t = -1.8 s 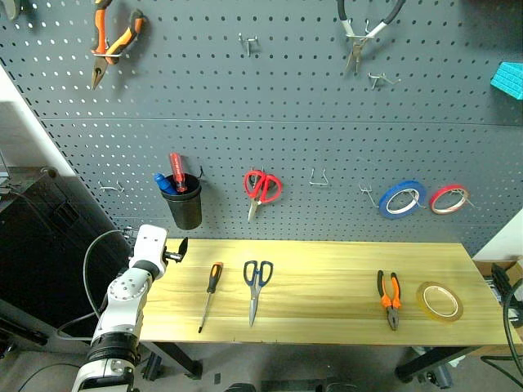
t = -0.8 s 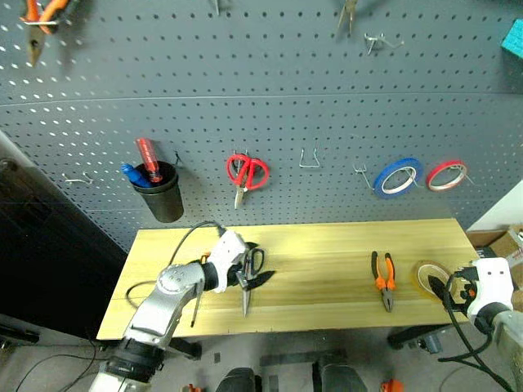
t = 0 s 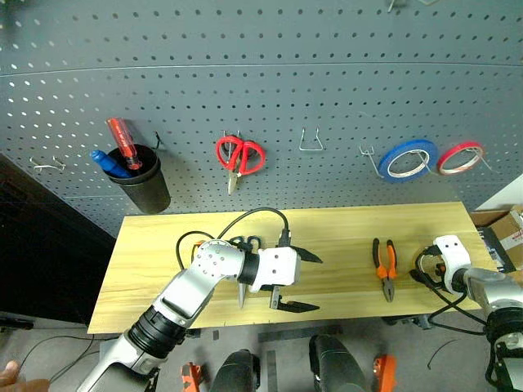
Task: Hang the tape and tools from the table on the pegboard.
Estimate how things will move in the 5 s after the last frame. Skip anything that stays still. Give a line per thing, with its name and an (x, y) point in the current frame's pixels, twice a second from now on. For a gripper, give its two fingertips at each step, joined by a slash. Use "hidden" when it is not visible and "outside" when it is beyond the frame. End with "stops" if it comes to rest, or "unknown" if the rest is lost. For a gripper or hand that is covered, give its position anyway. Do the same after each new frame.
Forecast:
yellow tape roll: (431, 267) (439, 272) (459, 243) (411, 196) (374, 167) (367, 164) (361, 162) stops
orange and black pliers: (385, 269) (390, 273) (389, 269) (387, 268) (387, 269) (386, 268) (384, 267) (379, 264) (351, 222) (308, 137) (300, 100)
left gripper: (324, 262)/(320, 308) (327, 262)/(323, 309) (326, 243)/(332, 288) (312, 222)/(327, 261) (302, 208)/(324, 242) (305, 215)/(323, 249) (306, 219)/(323, 255) (298, 222)/(315, 258) (275, 222)/(295, 253) (254, 206)/(279, 231) (258, 179)/(284, 203)
right gripper: (409, 272)/(438, 266) (422, 274)/(434, 271) (442, 253)/(449, 249) (389, 210)/(398, 206) (351, 180)/(369, 172) (362, 232)/(390, 228) (369, 264)/(399, 263) (370, 264)/(388, 264) (344, 225)/(361, 222) (296, 140)/(323, 131) (287, 105)/(316, 93)

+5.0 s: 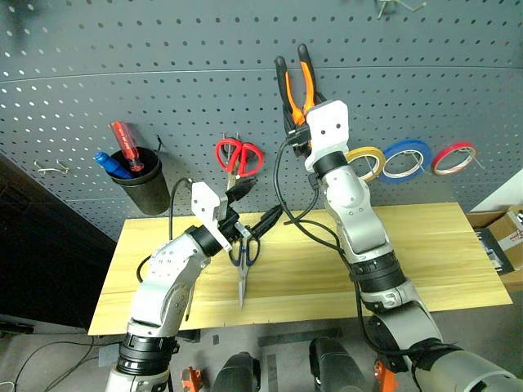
orange and black pliers: (300, 100) (314, 122) (321, 136) (319, 136) (319, 136) (319, 135) (321, 135) stops
blue-handled scissors: (244, 269) (246, 268) (247, 267) (247, 267) (246, 266) (242, 266) (241, 265) (241, 263) (234, 257) (229, 228) (234, 191)
left gripper: (258, 179)/(284, 203) (252, 189)/(279, 209) (244, 218)/(272, 233) (238, 257)/(269, 268) (235, 265)/(267, 274) (230, 263)/(255, 269) (229, 266)/(248, 272) (232, 269)/(243, 272) (228, 260)/(234, 262) (221, 230)/(227, 233) (226, 196)/(231, 200)
right gripper: (287, 105)/(316, 93) (293, 132)/(331, 119) (295, 187)/(330, 169) (289, 258)/(313, 232) (291, 275)/(312, 247) (295, 276)/(316, 247) (288, 283)/(307, 250) (285, 290)/(304, 254) (292, 286)/(312, 250) (300, 272)/(321, 235) (302, 254)/(323, 215)

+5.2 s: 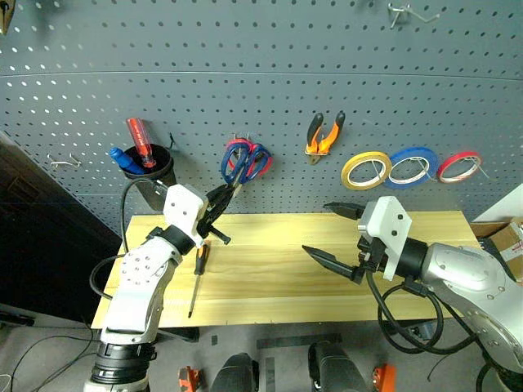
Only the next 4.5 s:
yellow tape roll: (366, 171) (363, 170) (364, 171) (364, 173) (364, 174) (359, 173) (360, 174) (364, 176) (366, 184) (365, 193)
orange and black pliers: (323, 139) (320, 139) (320, 140) (321, 142) (322, 144) (315, 143) (318, 144) (322, 145) (326, 153) (328, 162)
blue-handled scissors: (238, 177) (239, 175) (236, 172) (243, 178) (250, 183) (243, 181) (241, 182) (248, 184) (257, 186) (262, 192)
black and orange screwdriver: (198, 276) (196, 277) (197, 277) (198, 278) (198, 278) (195, 280) (197, 280) (199, 261) (171, 165) (163, 126)
left gripper: (230, 185)/(235, 188) (235, 184)/(241, 186) (233, 181)/(239, 184) (208, 222)/(228, 226) (183, 263)/(217, 268) (185, 271)/(209, 274) (194, 271)/(200, 272) (201, 249)/(207, 251) (166, 151)/(175, 151) (157, 110)/(167, 111)
right gripper: (302, 246)/(323, 207) (297, 241)/(319, 200) (298, 241)/(320, 200) (294, 251)/(317, 215) (289, 260)/(314, 229) (277, 275)/(298, 244) (276, 276)/(296, 243) (281, 268)/(299, 229) (290, 243)/(307, 200) (285, 220)/(302, 179)

